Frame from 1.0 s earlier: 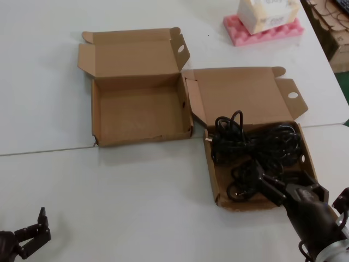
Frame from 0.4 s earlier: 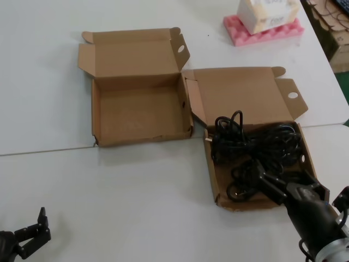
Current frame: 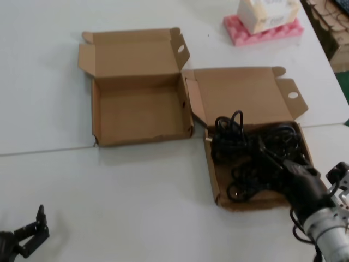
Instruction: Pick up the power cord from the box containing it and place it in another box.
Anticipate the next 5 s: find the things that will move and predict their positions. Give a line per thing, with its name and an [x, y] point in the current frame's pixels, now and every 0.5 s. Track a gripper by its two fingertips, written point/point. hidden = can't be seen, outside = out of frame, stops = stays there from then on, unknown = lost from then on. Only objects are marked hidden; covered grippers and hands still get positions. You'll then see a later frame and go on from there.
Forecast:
black bundled power cord: [252, 139] [250, 138] [249, 136] [250, 136] [264, 150] [264, 142] [242, 104] [177, 86] [150, 98] [146, 107] [144, 113]
robot's left gripper: outside/[59, 197] [9, 194]/[52, 193] [20, 191]/[44, 190] [28, 189]/[37, 189] stops
robot's right gripper: [260, 141]/[301, 155] [242, 126]/[278, 143] [242, 122]/[274, 137] [252, 127]/[276, 138] [273, 141]/[283, 144] [284, 125]/[288, 126] [255, 85]/[258, 86] [181, 66]/[183, 68] [153, 90]/[155, 93] [149, 99]/[151, 101] [149, 103]/[152, 106]

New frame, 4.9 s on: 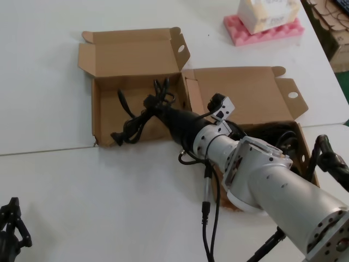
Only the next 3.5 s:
black bundled power cord: [144, 113] [146, 113] [147, 119] [147, 123] stops
robot's left gripper: [30, 189]/[35, 189] [30, 189]/[35, 189] [30, 189]/[35, 189] [30, 189]/[35, 189] [28, 189]/[37, 189] [20, 191]/[44, 190] [9, 194]/[53, 193] outside/[59, 197]
robot's right gripper: [149, 103]/[152, 106] [148, 94]/[155, 101] [150, 69]/[166, 89] [152, 45]/[171, 70] [155, 68]/[177, 91] [162, 105]/[188, 122] [179, 132]/[210, 146] [207, 151]/[242, 162]

